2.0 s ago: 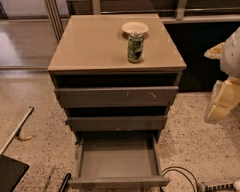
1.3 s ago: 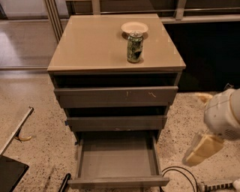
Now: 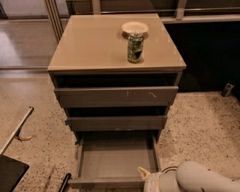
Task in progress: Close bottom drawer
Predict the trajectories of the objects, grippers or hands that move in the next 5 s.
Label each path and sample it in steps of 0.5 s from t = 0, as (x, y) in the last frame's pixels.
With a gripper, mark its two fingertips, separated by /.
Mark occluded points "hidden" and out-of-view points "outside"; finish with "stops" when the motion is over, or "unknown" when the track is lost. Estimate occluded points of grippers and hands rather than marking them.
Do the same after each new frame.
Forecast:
robot gripper with yellow fingers: (139, 168)/(136, 190) (139, 168)/(136, 190) (139, 161)/(134, 190) (138, 158)/(132, 190) (139, 165)/(133, 188) (137, 173)/(134, 184) (136, 179)/(136, 182) (137, 181)/(137, 184) (137, 182)/(137, 185) (136, 181)/(136, 184) (134, 178)/(135, 181)

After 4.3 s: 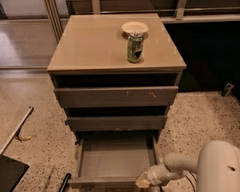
gray drawer: (119, 160) (119, 158) (118, 156) (118, 154) (118, 153) stops
robot gripper with yellow fingers: (136, 182)/(136, 184) (135, 179)/(135, 182) (135, 174)/(134, 183) (135, 167)/(134, 185) (136, 165)/(134, 186) (138, 163)/(133, 185) (135, 168)/(132, 182) (132, 174)/(132, 177) (130, 176)/(130, 179) (129, 175)/(130, 178) (129, 171)/(129, 174)

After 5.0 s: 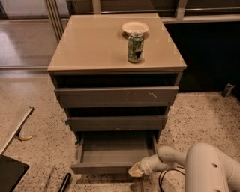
gray drawer: (118, 152) (118, 150) (118, 145) (118, 141) (118, 139) stops
robot gripper with yellow fingers: (129, 171)/(129, 174) (130, 166)/(129, 171) (131, 157)/(129, 171) (133, 148)/(130, 170) (133, 146)/(130, 168) (132, 147)/(129, 167) (129, 152)/(127, 163) (128, 154)/(128, 159) (129, 153)/(129, 155) (130, 149)/(130, 152) (130, 146)/(131, 149)

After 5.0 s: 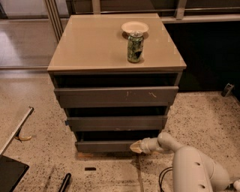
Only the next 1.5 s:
robot gripper with yellow fingers: (130, 146)/(131, 149) (133, 144)/(132, 153) (136, 143)/(133, 158) (138, 141)/(133, 161)

